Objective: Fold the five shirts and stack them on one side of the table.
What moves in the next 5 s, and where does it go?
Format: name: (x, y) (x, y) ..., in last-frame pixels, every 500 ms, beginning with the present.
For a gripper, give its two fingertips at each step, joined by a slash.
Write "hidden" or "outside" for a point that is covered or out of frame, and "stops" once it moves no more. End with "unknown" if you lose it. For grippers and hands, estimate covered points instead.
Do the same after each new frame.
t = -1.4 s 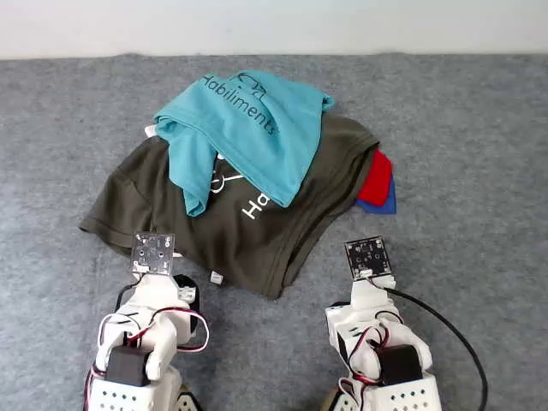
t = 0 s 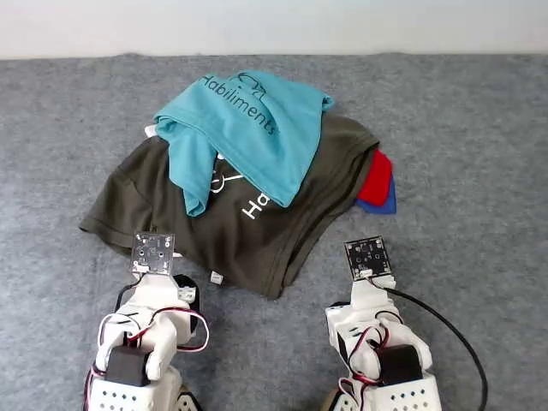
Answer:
turquoise shirt: (243, 133) (243, 133) (243, 133) (243, 133) (243, 133) (243, 133) (243, 133) (243, 133) (243, 134) (242, 134) (224, 113)
dark olive shirt: (235, 202) (235, 202) (235, 202) (235, 202) (235, 202) (235, 202) (235, 202) (235, 202) (235, 202) (232, 199) (214, 180)
red shirt: (295, 184) (295, 184) (295, 184) (295, 184) (295, 184) (295, 184) (295, 184) (295, 184) (295, 184) (295, 184) (261, 184)
left gripper: (170, 289)/(180, 288) (170, 289)/(180, 288) (170, 289)/(180, 288) (171, 284)/(181, 282) (175, 255)/(186, 256) (175, 232)/(188, 235) (179, 206)/(198, 214) (208, 188)/(237, 207) (235, 190)/(270, 216) (251, 201)/(259, 208) (193, 151)/(202, 156)

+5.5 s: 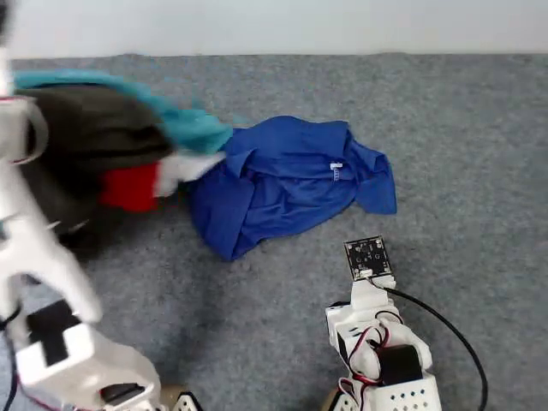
turquoise shirt: (120, 110) (113, 134) (110, 144) (110, 144) (110, 144) (99, 142) (71, 134) (32, 155) (25, 188) (26, 201) (26, 202)
dark olive shirt: (73, 152) (36, 183) (37, 234) (48, 260) stops
red shirt: (104, 178) (56, 204) (56, 229) (70, 240) stops
white shirt: (150, 170) (91, 204) hidden hidden hidden hidden hidden hidden hidden hidden hidden
left gripper: (23, 158)/(32, 157) outside (0, 176)/(13, 167) (81, 161)/(108, 160) (148, 162)/(184, 171) (138, 156)/(151, 160) (39, 148)/(46, 147) outside outside outside (77, 192)/(111, 188)

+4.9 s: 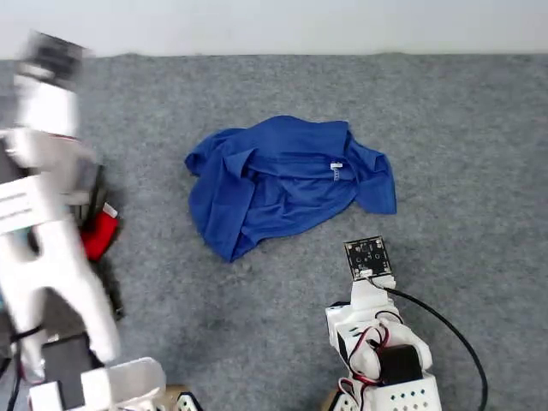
royal blue shirt: (284, 182) (284, 182) (284, 182) (284, 182) (284, 182) (284, 182) (284, 182) (284, 182) (287, 178) (293, 171) (305, 177)
left gripper: (62, 192)/(96, 184) (137, 193)/(170, 205) (124, 221)/(155, 228) (81, 251)/(104, 249) (64, 262)/(85, 255) (45, 271)/(63, 259) (45, 271)/(62, 259) (45, 271)/(62, 259) (45, 271)/(62, 259) (56, 265)/(74, 256) (101, 248)/(123, 249)
right gripper: (342, 310)/(351, 307) (342, 310)/(351, 307) (342, 310)/(351, 307) (338, 293)/(346, 290) (330, 259)/(339, 256) (285, 261)/(295, 246) (244, 254)/(250, 229) (219, 245)/(222, 223) (226, 220)/(228, 212) (278, 197)/(282, 190) (367, 217)/(373, 211)

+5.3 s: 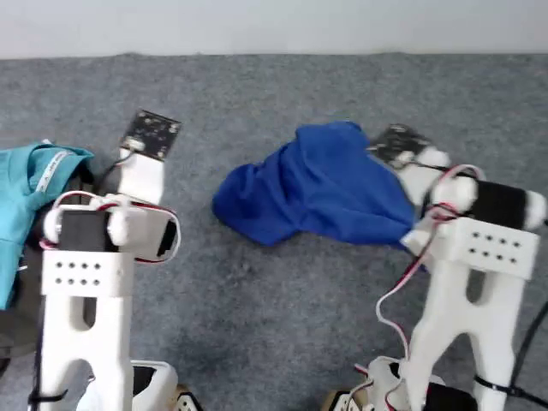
royal blue shirt: (319, 190) (344, 201) (344, 203) (345, 203) (346, 203) (352, 193) (337, 169) (247, 185) (163, 234) (157, 241) (141, 247)
left gripper: (142, 237)/(169, 244) (165, 240)/(192, 253) (199, 218)/(225, 236) (238, 216)/(261, 235) (250, 221)/(267, 236) (249, 191)/(256, 197) (190, 103)/(198, 108) (129, 45)/(139, 49) (114, 97)/(124, 101) (86, 189)/(95, 192) (50, 239)/(59, 240)
right gripper: (409, 239)/(415, 233) (459, 259)/(465, 253) (455, 269)/(461, 263) (455, 269)/(461, 263) (455, 269)/(461, 263) (461, 254)/(468, 248) (475, 215)/(483, 208) (480, 185)/(489, 176) (430, 208)/(437, 199) (314, 266)/(322, 255) (224, 301)/(234, 285)

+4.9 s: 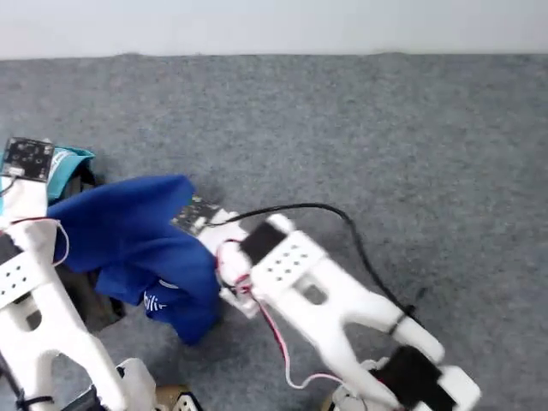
royal blue shirt: (141, 247) (141, 247) (141, 242) (158, 231) (161, 233) (159, 233) (158, 234) (155, 234) (153, 234) (158, 223) (200, 181)
left gripper: (50, 239)/(58, 240) (52, 241)/(60, 242) (53, 242)/(62, 243) (68, 241)/(77, 243) (71, 240)/(80, 241) (73, 241)/(81, 242) (74, 241)/(83, 243) (72, 241)/(81, 242) (71, 240)/(80, 241) (45, 208)/(54, 210) (55, 127)/(65, 130)
right gripper: (228, 301)/(238, 284) (207, 305)/(219, 288) (195, 294)/(209, 276) (223, 228)/(241, 214) (236, 259)/(257, 247) (224, 271)/(244, 260) (211, 282)/(231, 273) (206, 279)/(223, 273) (207, 277)/(215, 272) (242, 190)/(248, 184) (321, 113)/(328, 105)

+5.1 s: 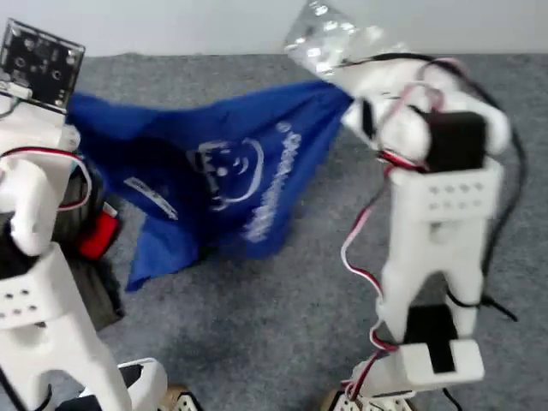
royal blue shirt: (210, 171) (257, 116) (258, 116) (253, 156) (260, 207) (277, 214) (281, 204) (272, 194) (272, 210) (274, 229) (276, 238)
left gripper: (59, 109)/(69, 112) (27, 7)/(40, 9) (14, 7)/(27, 7) (0, 63)/(6, 63) (40, 128)/(43, 130) (139, 116)/(146, 122) (182, 98)/(188, 105) (188, 90)/(194, 97) (196, 120)/(201, 127) (204, 163)/(209, 170) (207, 209)/(211, 216)
right gripper: (339, 98)/(346, 90) (477, 21)/(485, 13) (521, 44)/(531, 35) (535, 98)/(546, 92) (504, 143)/(515, 139) (431, 127)/(438, 120) (403, 101)/(409, 95) (402, 74)/(409, 68) (390, 110)/(396, 104) (379, 154)/(384, 147) (381, 161)/(386, 154)

